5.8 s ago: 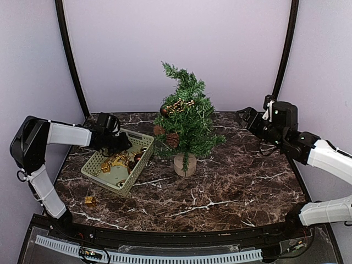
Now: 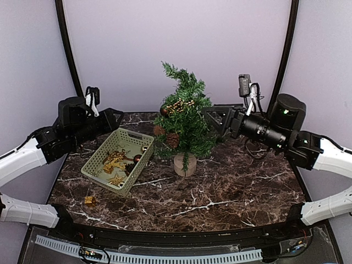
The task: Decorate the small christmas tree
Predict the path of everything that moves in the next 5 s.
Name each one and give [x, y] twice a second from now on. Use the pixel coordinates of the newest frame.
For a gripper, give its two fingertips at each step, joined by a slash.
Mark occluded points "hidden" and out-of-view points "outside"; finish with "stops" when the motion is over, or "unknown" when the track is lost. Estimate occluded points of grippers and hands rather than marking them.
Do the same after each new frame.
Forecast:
green plastic basket: [118, 162] [118, 161] [118, 161] [123, 156] [128, 152] [124, 157] [118, 169] [117, 174] stops
gold star tree topper: [117, 180] [116, 180] [116, 180] [121, 174] [125, 168] [122, 175] [117, 188] [117, 194] [117, 194] [118, 188] [117, 180]
left gripper: [124, 114]/[123, 112] [119, 143]/[119, 141] [119, 170]/[121, 167] [123, 170]/[125, 167] [128, 162]/[129, 159] [127, 171]/[129, 169] [122, 187]/[125, 183] [119, 187]/[120, 185] [116, 191]/[119, 189] [117, 187]/[121, 184] [119, 180]/[122, 177]
right gripper: [202, 111]/[205, 108] [209, 109]/[211, 107] [216, 109]/[218, 107] [225, 106]/[227, 103] [229, 103]/[231, 101] [229, 102]/[232, 100] [231, 100]/[234, 98] [230, 99]/[232, 96] [232, 96]/[234, 93] [233, 95]/[236, 92] [234, 94]/[236, 91]

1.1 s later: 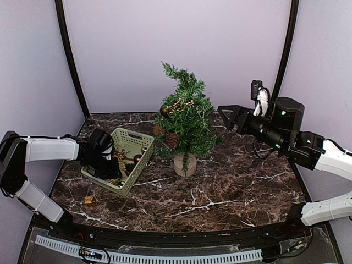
green plastic basket: [118, 161] [125, 154] [128, 152] [122, 161] [118, 171] [117, 174] stops
gold star tree topper: [116, 180] [123, 171] [125, 168] [120, 179] [117, 190] [117, 194] [117, 194] [119, 186] [117, 178] [120, 176] [120, 174]
left gripper: [119, 178]/[121, 175] [125, 166]/[126, 163] [129, 162]/[130, 159] [125, 177]/[128, 175] [122, 186]/[124, 183] [116, 189]/[117, 187] [116, 192]/[119, 189] [118, 184]/[122, 181] [119, 179]/[122, 176] [117, 184]/[120, 182] [119, 181]/[121, 179]
right gripper: [218, 109]/[220, 107] [227, 104]/[229, 102] [229, 103]/[231, 101] [230, 101]/[233, 99] [231, 100]/[233, 98] [229, 97]/[232, 95] [232, 95]/[235, 93] [234, 95]/[236, 92] [234, 93]/[236, 91] [239, 91]/[242, 89] [241, 91]/[243, 89]

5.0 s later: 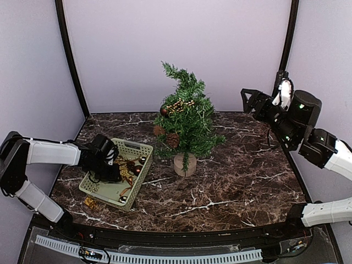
gold star tree topper: [120, 174] [119, 171] [113, 151] [118, 128] [128, 112] [130, 104] [133, 102] [143, 99] [170, 80] [200, 50] [190, 52]
left gripper: [119, 181]/[121, 179] [114, 181]/[116, 178] [110, 162]/[110, 159] [116, 140]/[115, 138] [125, 125]/[124, 123] [130, 118]/[129, 115] [130, 118]/[128, 115] [131, 120]/[123, 115] [142, 113]/[135, 108] [164, 91]/[163, 89] [169, 79]/[169, 76]
right gripper: [241, 91]/[243, 89] [241, 92]/[244, 90] [225, 85]/[227, 83] [189, 87]/[190, 84] [148, 98]/[150, 95] [131, 98]/[133, 96] [130, 101]/[132, 98] [141, 97]/[143, 95] [168, 77]/[169, 75] [198, 47]/[200, 45] [187, 50]/[189, 48]

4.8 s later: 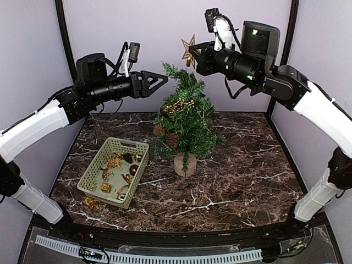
gold star tree topper: [191, 52] [187, 53] [183, 54] [181, 54] [179, 55] [178, 57] [180, 59] [182, 62] stops
left gripper: [168, 80]/[167, 78] [172, 77]/[171, 74] [177, 73]/[175, 70] [177, 70]/[176, 67] [177, 68]/[175, 66] [177, 68]/[175, 66] [177, 68]/[175, 66] [176, 69]/[175, 67] [175, 69]/[174, 67] [166, 74]/[165, 72] [157, 79]/[156, 76]
right gripper: [189, 50]/[190, 48] [185, 51]/[187, 49] [181, 52]/[183, 51] [180, 53]/[181, 51] [178, 54]/[180, 52] [177, 56]/[179, 54] [180, 58]/[181, 56] [181, 61]/[183, 59] [184, 62]/[187, 59] [197, 62]/[199, 59] [209, 63]/[212, 59]

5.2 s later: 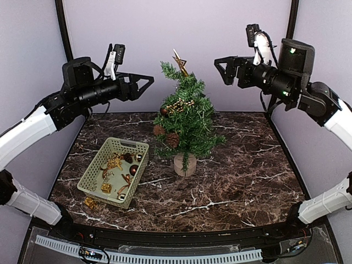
green plastic basket: [114, 173] [114, 173] [114, 173] [114, 173] [114, 173] [114, 173] [113, 173] [114, 171] [115, 161] [115, 151] [115, 146]
left gripper: [154, 80]/[153, 78] [146, 108]/[145, 106] [150, 134]/[147, 132] [160, 154]/[157, 151] [160, 161]/[158, 159] [155, 155]/[151, 153] [146, 162]/[140, 160] [142, 169]/[136, 167] [143, 159]/[137, 158] [143, 140]/[138, 140] [147, 133]/[142, 131]
right gripper: [214, 63]/[216, 59] [232, 86]/[234, 83] [243, 106]/[245, 104] [247, 112]/[249, 111] [249, 111]/[251, 109] [250, 111]/[252, 109] [250, 112]/[252, 109] [249, 114]/[251, 113] stops

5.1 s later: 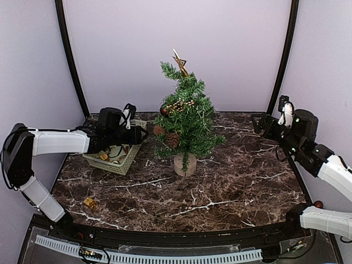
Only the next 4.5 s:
left gripper: [149, 134]/[144, 130] [163, 153]/[160, 148] [170, 156]/[166, 150] [171, 156]/[168, 150] [173, 156]/[169, 151] stops
right gripper: [251, 116]/[253, 114] [252, 115]/[254, 113] [252, 116]/[254, 114] [252, 118]/[254, 116] [251, 119]/[253, 117] [251, 120]/[253, 118] [250, 121]/[252, 120] [249, 125]/[251, 123] [249, 128]/[251, 126] [249, 130]/[251, 129]

